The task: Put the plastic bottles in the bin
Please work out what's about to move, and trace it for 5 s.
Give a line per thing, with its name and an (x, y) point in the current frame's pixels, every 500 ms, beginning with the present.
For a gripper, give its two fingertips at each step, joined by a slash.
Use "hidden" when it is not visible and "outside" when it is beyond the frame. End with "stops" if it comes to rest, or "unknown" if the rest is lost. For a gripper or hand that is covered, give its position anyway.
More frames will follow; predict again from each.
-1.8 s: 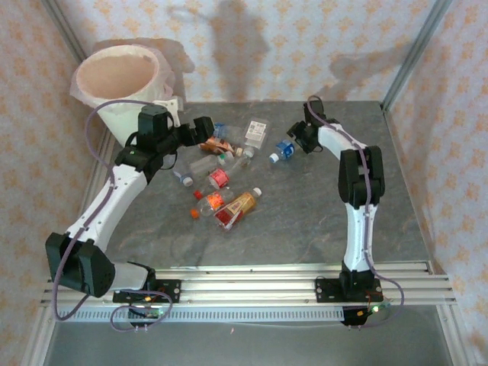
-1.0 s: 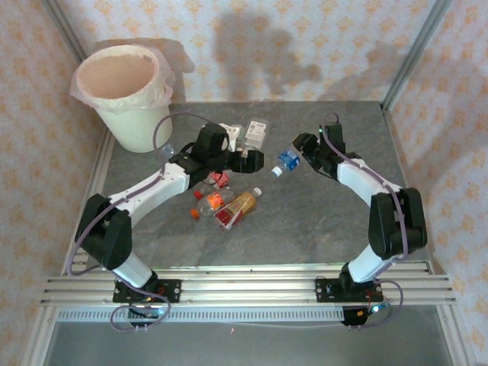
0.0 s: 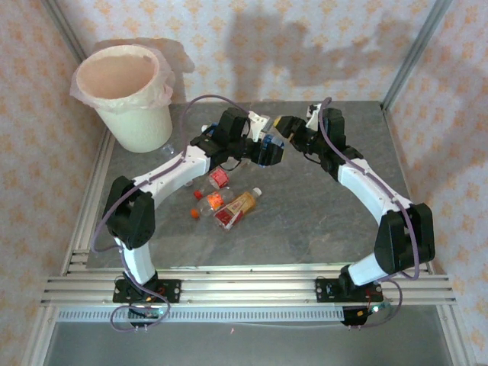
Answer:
clear bottle with blue label: (273, 140) (266, 136) (258, 132) (197, 86) (140, 52) (128, 53) hidden hidden hidden hidden hidden
robot's left gripper: (270, 148)/(284, 154) (271, 147)/(282, 152) (260, 146)/(273, 150) (190, 99)/(208, 100) (134, 63)/(155, 59) (125, 66)/(141, 58) (131, 70)/(150, 56) (136, 68)/(158, 51) (165, 78)/(195, 68) (206, 136)/(233, 144) (222, 165)/(238, 175)
robot's right gripper: (276, 124)/(284, 131) (276, 121)/(285, 131) (296, 100)/(308, 117) (301, 106)/(317, 121) (299, 108)/(315, 124) (298, 110)/(313, 126) (298, 112)/(313, 128) (294, 116)/(311, 132) (287, 128)/(305, 145) (291, 126)/(308, 143) (291, 128)/(309, 145)

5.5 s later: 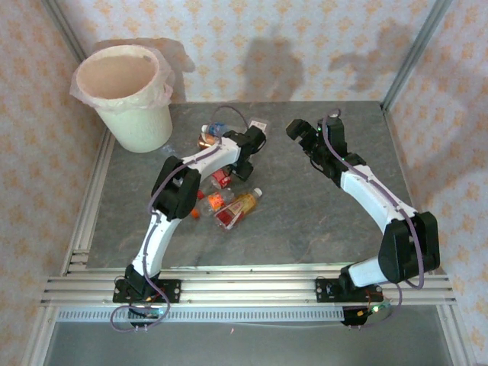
clear bottle with red label and cap: (225, 175) (226, 174) (219, 125) (154, 61) (114, 44) hidden hidden hidden (120, 95) stops
robot's left gripper: (225, 164)/(240, 174) (230, 160)/(241, 168) (215, 98)/(230, 103) (130, 32)/(148, 28) (98, 30)/(113, 23) (73, 57)/(91, 43) (70, 68)/(90, 47) (103, 64)/(130, 43) (141, 121)/(168, 107) (164, 165)/(187, 156) (165, 170)/(183, 161)
robot's right gripper: (292, 127)/(310, 144) (292, 128)/(310, 144) (287, 127)/(304, 143) (287, 126)/(304, 141) (287, 126)/(304, 141) (290, 122)/(309, 134) (290, 124)/(309, 136) (289, 127)/(308, 138) (283, 138)/(304, 143) (278, 138)/(300, 139) (279, 139)/(302, 138)

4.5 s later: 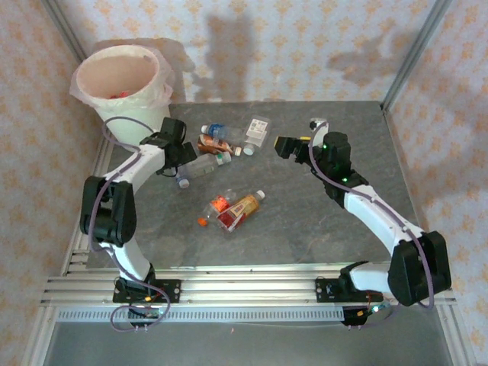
slim clear bluish bottle: (177, 165) (177, 165) (174, 160) (145, 81) (123, 45) (131, 52) hidden hidden hidden hidden hidden
robot's left gripper: (164, 165)/(187, 155) (165, 170)/(183, 160) (163, 161)/(177, 155) (143, 88)/(161, 82) (107, 44)/(123, 35) (123, 54)/(138, 46) (127, 59)/(147, 46) (154, 60)/(183, 48) (184, 141)/(213, 135) (171, 155)/(199, 146) (167, 157)/(196, 148)
robot's right gripper: (278, 138)/(300, 139) (279, 139)/(302, 138) (280, 139)/(302, 138) (280, 139)/(302, 139) (281, 137)/(304, 138) (283, 138)/(306, 137) (283, 139)/(306, 138) (288, 142)/(311, 147) (288, 157)/(306, 174) (252, 189)/(268, 209) (243, 194)/(258, 212)

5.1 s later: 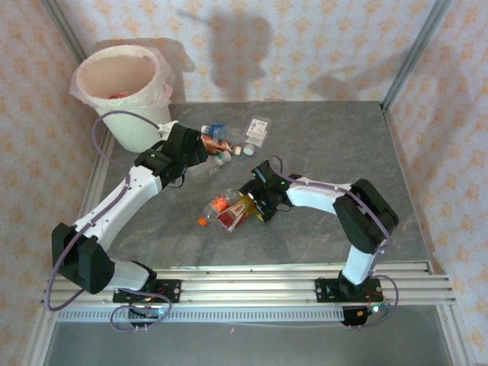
tea bottle with gold and red label: (240, 211) (246, 195) (252, 179) (260, 151) (254, 145) (251, 144) (233, 126) (202, 98) (111, 38) (106, 55) hidden
robot's left gripper: (167, 157)/(196, 148) (169, 158)/(197, 150) (187, 151)/(215, 147) (224, 146)/(246, 152) (229, 131)/(250, 144) (241, 148)/(252, 159) (239, 142)/(250, 150) (191, 109)/(209, 111) (112, 55)/(129, 45) (108, 71)/(123, 64) (92, 81)/(112, 69)
robot's right gripper: (243, 195)/(258, 213) (246, 195)/(256, 207) (259, 162)/(270, 172) (267, 131)/(278, 141) (256, 127)/(265, 135) (250, 125)/(260, 132) (248, 119)/(262, 127) (266, 113)/(284, 125) (277, 120)/(296, 132) (278, 124)/(298, 136) (277, 125)/(297, 136)

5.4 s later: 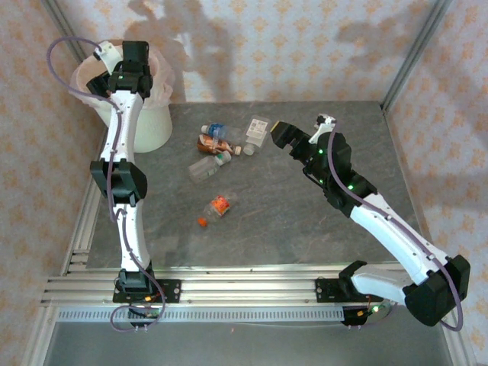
clear bottle with orange label and cap: (218, 207) (218, 207) (218, 207) (218, 206) (219, 206) (211, 183) (197, 144) (184, 106) (149, 69) (122, 50) hidden
robot's left gripper: (91, 85)/(114, 70) (112, 76)/(141, 58) (164, 125)/(195, 119) (191, 169)/(218, 176) (208, 197)/(227, 207) (214, 199)/(227, 206) (212, 152)/(227, 156) (173, 101)/(190, 101) (131, 62)/(148, 57) (108, 45)/(124, 38) (131, 68)/(146, 63)
robot's right gripper: (277, 125)/(297, 136) (274, 127)/(295, 138) (277, 131)/(300, 139) (273, 140)/(300, 142) (274, 144)/(301, 146) (273, 145)/(300, 147) (266, 145)/(292, 145) stops

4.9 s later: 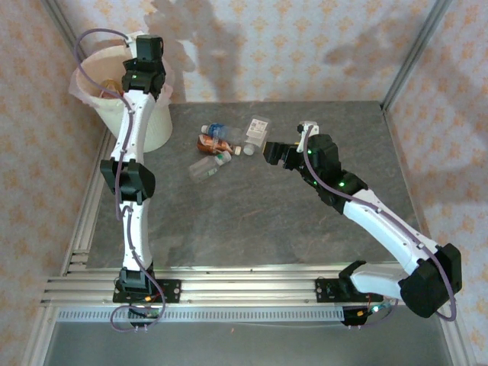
clear bottle with green neck label: (209, 166) (209, 166) (209, 166) (209, 166) (209, 166) (209, 166) (209, 167) (202, 144) (190, 104) (170, 65) (130, 40)
robot's left gripper: (131, 66)/(146, 61) (133, 76)/(152, 66) (133, 69)/(159, 55) (149, 62)/(178, 51) (195, 120)/(224, 128) (197, 155)/(216, 173) (196, 163)/(211, 175) (198, 164)/(209, 172) (203, 126)/(217, 132) (159, 73)/(177, 72) (108, 47)/(126, 41)
robot's right gripper: (269, 144)/(294, 145) (269, 144)/(294, 145) (268, 144)/(294, 145) (273, 144)/(300, 151) (275, 142)/(302, 150) (276, 144)/(303, 151) (278, 144)/(305, 151) (278, 144)/(305, 151) (279, 140)/(306, 148) (286, 135)/(313, 144) (289, 137)/(316, 146)

